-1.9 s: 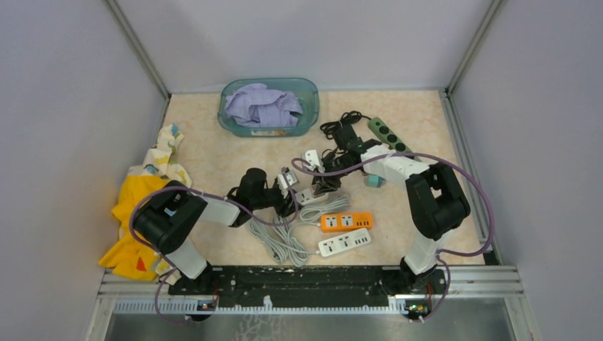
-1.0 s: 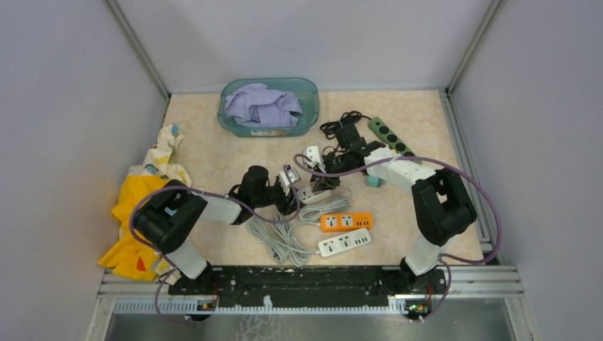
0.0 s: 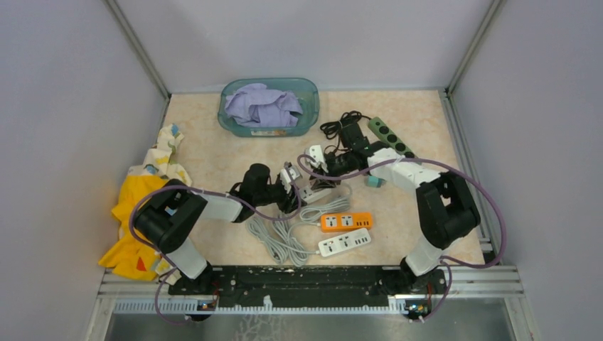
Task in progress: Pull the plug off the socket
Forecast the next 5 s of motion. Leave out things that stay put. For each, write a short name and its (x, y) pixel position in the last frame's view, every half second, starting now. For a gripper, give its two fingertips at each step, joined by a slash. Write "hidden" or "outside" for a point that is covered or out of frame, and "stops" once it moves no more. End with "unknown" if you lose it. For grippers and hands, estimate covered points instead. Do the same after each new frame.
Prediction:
pink plug adapter: (318, 187) (328, 173) (348, 158) (369, 154) (376, 160) stops
robot's left gripper: (299, 191)/(306, 202) (297, 191)/(304, 200) (290, 180)/(301, 192) (273, 182)/(289, 199) (272, 187)/(285, 202) (272, 187)/(285, 202) (271, 182)/(284, 197) (262, 161)/(280, 176) (258, 159)/(277, 174) stops
robot's right gripper: (310, 188)/(308, 181) (314, 177)/(314, 171) (341, 153)/(343, 148) (367, 144)/(371, 140) (371, 150)/(377, 146) (372, 150)/(380, 145) (378, 139)/(391, 131) (376, 130)/(397, 110) (374, 135)/(393, 122) (380, 127)/(404, 118) (381, 127)/(405, 118)

